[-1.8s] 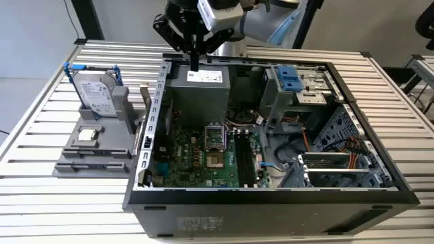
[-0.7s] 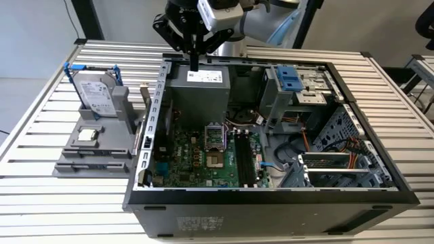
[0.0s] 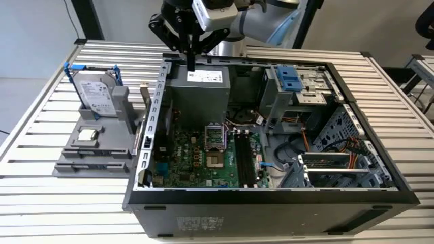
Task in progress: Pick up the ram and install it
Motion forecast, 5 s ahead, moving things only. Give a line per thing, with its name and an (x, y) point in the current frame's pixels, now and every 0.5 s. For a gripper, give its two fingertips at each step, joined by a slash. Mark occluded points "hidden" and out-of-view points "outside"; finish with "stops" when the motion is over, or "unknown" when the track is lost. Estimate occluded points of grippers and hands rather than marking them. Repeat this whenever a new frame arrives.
gripper: (192, 68)/(192, 68) (189, 68)/(189, 68) (186, 67)/(186, 67) (181, 67)/(181, 67) (177, 67)/(177, 67) (172, 67)/(172, 67) (168, 67)/(168, 67) (163, 67)/(163, 67) (158, 66)/(158, 66) (153, 66)/(153, 66) (149, 66)/(149, 66)

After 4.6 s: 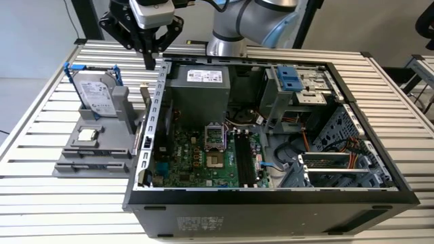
gripper: (153, 66)/(153, 66) (148, 66)/(148, 66) (143, 66)/(143, 66) (138, 66)/(138, 66) (133, 66)/(133, 66) (128, 65)/(128, 65) (122, 65)/(122, 65) (117, 65)/(117, 65) (107, 65)/(107, 65) (101, 64)/(101, 64) (96, 64)/(96, 64)

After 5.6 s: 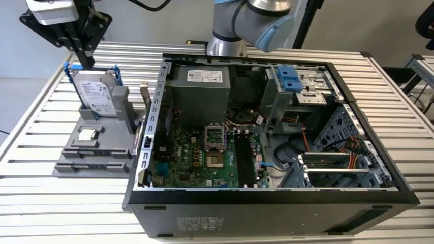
gripper: (89, 64)/(89, 64) (83, 64)/(83, 64) (79, 64)/(79, 64) (76, 63)/(76, 63) (73, 63)/(73, 63) (72, 63)/(72, 63) (71, 64)/(71, 64) (69, 67)/(69, 67) (67, 70)/(67, 70) (64, 73)/(64, 73) (62, 76)/(62, 76)

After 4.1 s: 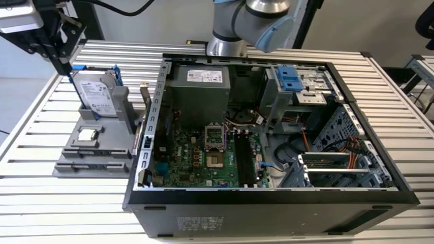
gripper: (67, 70)/(67, 70) (64, 74)/(64, 74) (61, 77)/(61, 77) (59, 81)/(59, 81) (56, 84)/(56, 84) (54, 87)/(54, 87) stops

